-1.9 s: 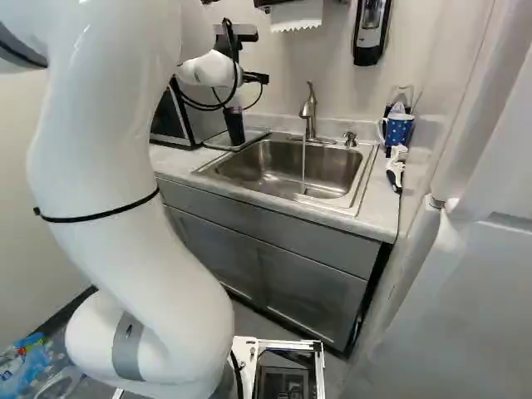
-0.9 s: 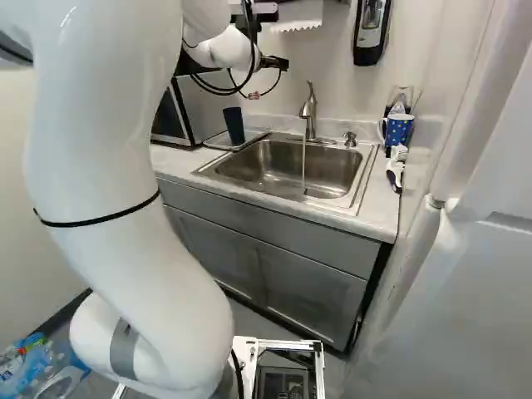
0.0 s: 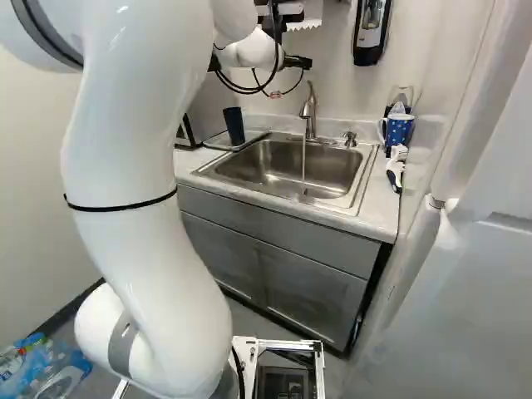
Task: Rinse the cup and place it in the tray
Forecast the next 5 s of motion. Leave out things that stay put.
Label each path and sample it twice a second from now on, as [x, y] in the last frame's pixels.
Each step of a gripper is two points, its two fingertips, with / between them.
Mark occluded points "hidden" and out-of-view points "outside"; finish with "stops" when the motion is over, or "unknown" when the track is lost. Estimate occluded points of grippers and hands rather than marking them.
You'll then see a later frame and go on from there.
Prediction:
black robot gripper: [277, 61]/[311, 65] [279, 64]/[313, 69] [282, 67]/[314, 72] [280, 71]/[313, 76] [279, 75]/[312, 81] [277, 76]/[311, 81] [271, 77]/[306, 82] [258, 81]/[296, 84] [249, 91]/[288, 92] [244, 103]/[285, 106] [240, 118]/[284, 121]

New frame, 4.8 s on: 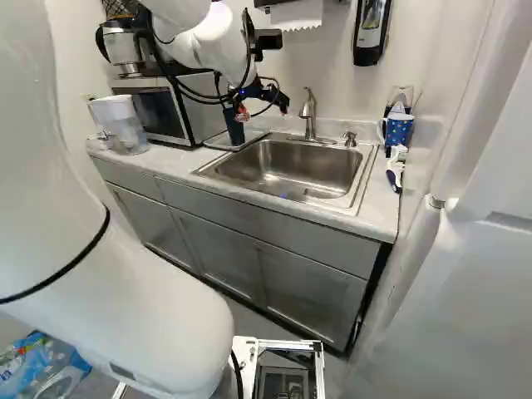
metal faucet handle: [310, 94] [310, 94] [310, 94] [310, 94] [311, 94] [314, 93] [318, 91] [321, 89] [324, 88] [327, 87] [329, 87]
black robot gripper: [241, 111]/[283, 115] [238, 128]/[286, 131] [238, 132]/[288, 136] stops

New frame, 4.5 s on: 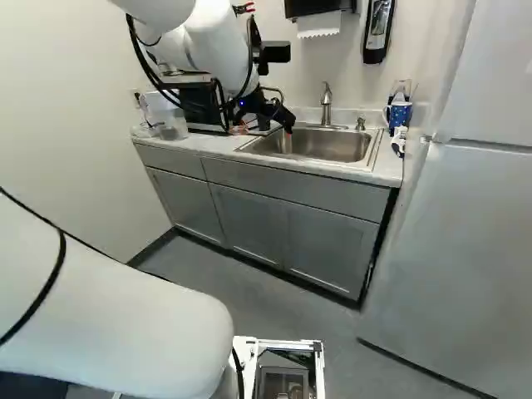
black robot gripper: [238, 133]/[288, 137] [238, 133]/[288, 137] [238, 133]/[288, 137] [239, 133]/[288, 138] [242, 135]/[288, 141] [243, 141]/[286, 147] [241, 151]/[283, 156] [238, 162]/[279, 167] [234, 174]/[274, 178] [231, 183]/[270, 186] [229, 188]/[268, 190]

